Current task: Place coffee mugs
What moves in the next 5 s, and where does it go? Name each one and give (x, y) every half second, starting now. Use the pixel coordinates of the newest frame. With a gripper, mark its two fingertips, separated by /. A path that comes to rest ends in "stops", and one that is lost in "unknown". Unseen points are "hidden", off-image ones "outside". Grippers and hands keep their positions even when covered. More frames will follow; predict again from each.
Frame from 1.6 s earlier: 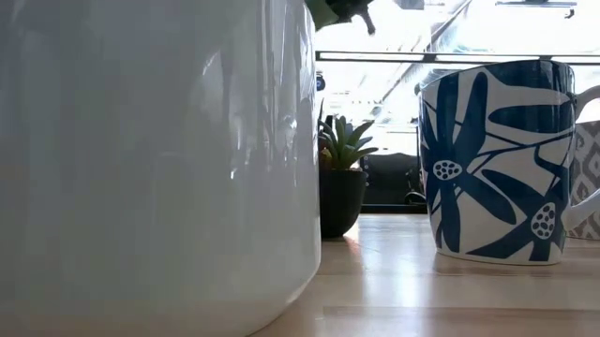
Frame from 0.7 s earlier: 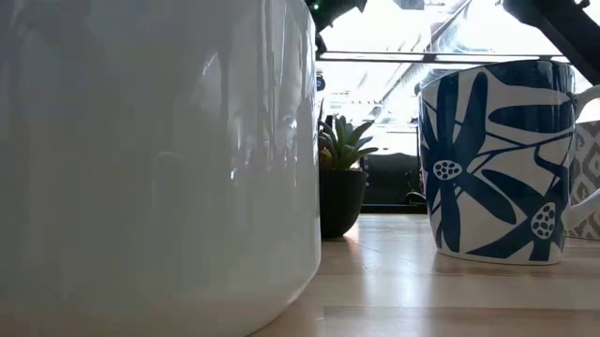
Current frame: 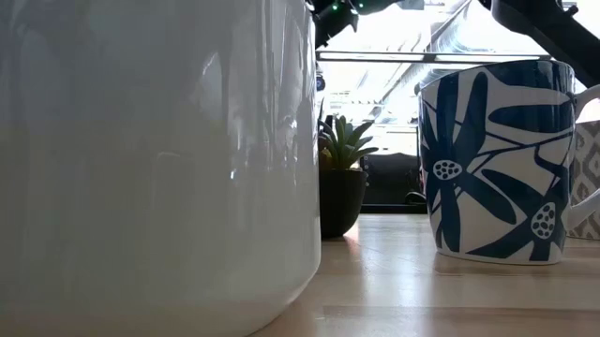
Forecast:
robot's right gripper: (265, 67)/(265, 67) (261, 77)/(261, 77) (247, 103)/(247, 103) (246, 109)/(246, 109) (252, 116)/(252, 116) (239, 139)/(239, 139) (248, 156)/(248, 156) (237, 156)/(237, 156) (234, 157)/(234, 157) (229, 155)/(229, 155) (223, 132)/(223, 132)

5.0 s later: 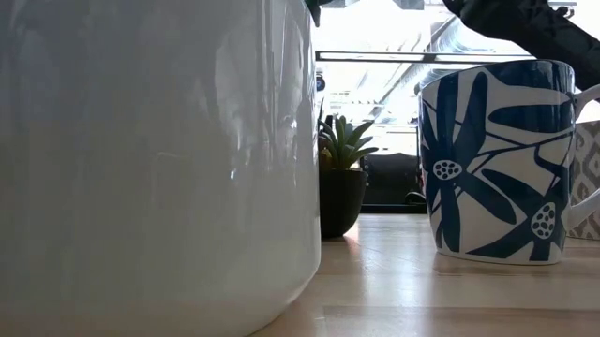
robot's left gripper: (177, 21)/(172, 3) (177, 21)/(172, 2) (177, 21)/(172, 3) outside outside outside outside outside outside outside outside
robot's right gripper: (223, 132)/(223, 132) (214, 130)/(214, 130) (211, 137)/(211, 137) (215, 143)/(215, 143) (211, 141)/(211, 141) (215, 166)/(215, 166) (225, 172)/(225, 172) (223, 165)/(221, 164) (257, 46)/(252, 55) outside outside

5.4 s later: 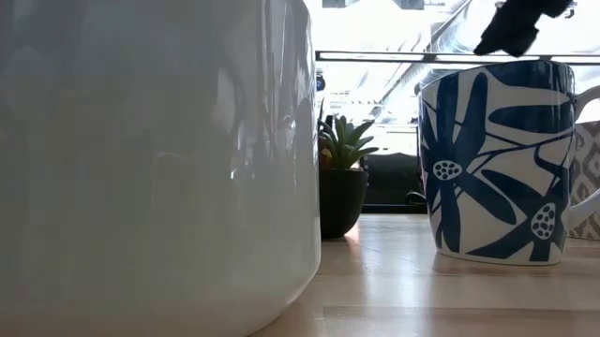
robot's left gripper: outside outside outside outside (124, 22)/(113, 7) (108, 72)/(97, 63) (77, 104)/(62, 95) (74, 129)/(59, 124) (91, 150)/(86, 150) (120, 117)/(120, 117) (164, 99)/(164, 99)
robot's right gripper: (482, 43)/(477, 54) (461, 71)/(456, 82) (446, 79)/(445, 87) (444, 93)/(444, 101) (443, 102)/(445, 110) (443, 103)/(445, 111) (444, 103)/(446, 111) (444, 105)/(446, 113) (445, 106)/(447, 114) (448, 113)/(450, 120) (448, 112)/(450, 120)

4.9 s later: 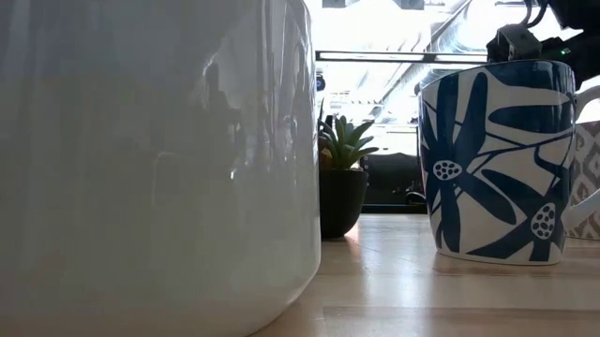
robot's left gripper: (152, 101)/(152, 101) (188, 116)/(188, 116) (209, 128)/(209, 128) (199, 142)/(199, 142) (196, 154)/(196, 154) (207, 150)/(209, 150) (216, 143)/(216, 143) (208, 143)/(208, 143) (200, 150)/(201, 150) stops

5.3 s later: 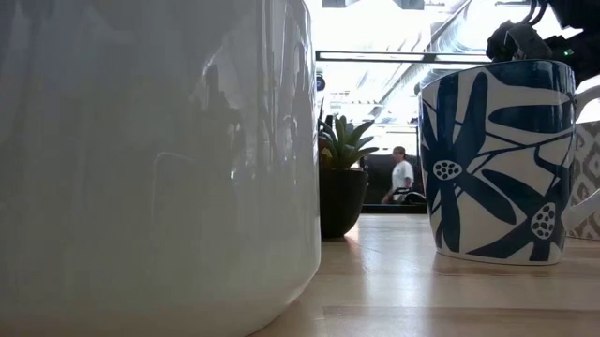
robot's left gripper: (197, 150)/(202, 150) (196, 150)/(202, 150) (195, 151)/(201, 150) (197, 148)/(203, 148) (205, 131)/(211, 130) (201, 100)/(204, 99) (201, 78)/(204, 75) (158, 51)/(156, 45) (85, 64)/(79, 57) (74, 81)/(68, 77) (78, 82)/(71, 78)
robot's right gripper: (448, 112)/(449, 118) (449, 112)/(449, 118) (449, 111)/(449, 118) (449, 112)/(449, 118) (449, 111)/(449, 118) (449, 112)/(450, 118) (449, 112)/(450, 119) (450, 113)/(450, 119) (440, 62)/(438, 71) (525, 78)/(524, 83) (558, 110)/(557, 117)

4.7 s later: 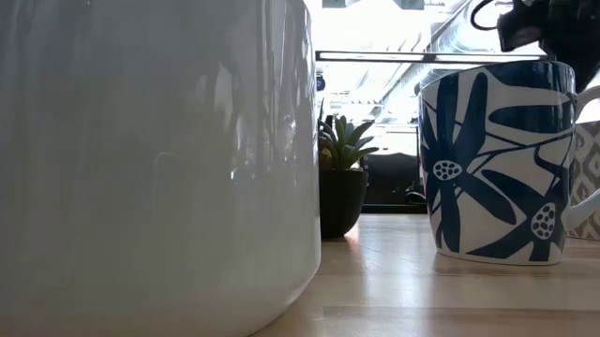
grey and white patterned mug: (583, 180) (583, 180) (583, 180) (583, 180) (583, 180) (583, 180) (582, 180) (567, 180) (503, 180) (418, 178) (374, 176)
robot's left gripper: (76, 82)/(70, 77) (78, 82)/(72, 78) (82, 82)/(76, 79) (85, 83)/(79, 79) (85, 83)/(80, 79) (86, 83)/(80, 79) (86, 83)/(80, 79) (86, 83)/(80, 79) (100, 78)/(95, 75) stops
robot's right gripper: (562, 108)/(561, 112) (560, 114)/(559, 123) (562, 133)/(554, 137) (560, 136)/(544, 141) (551, 137)/(531, 143) (560, 159)/(536, 161) (572, 175)/(552, 176) (559, 175)/(559, 175) (481, 175)/(481, 175) (432, 175)/(432, 175) (382, 170)/(382, 170)

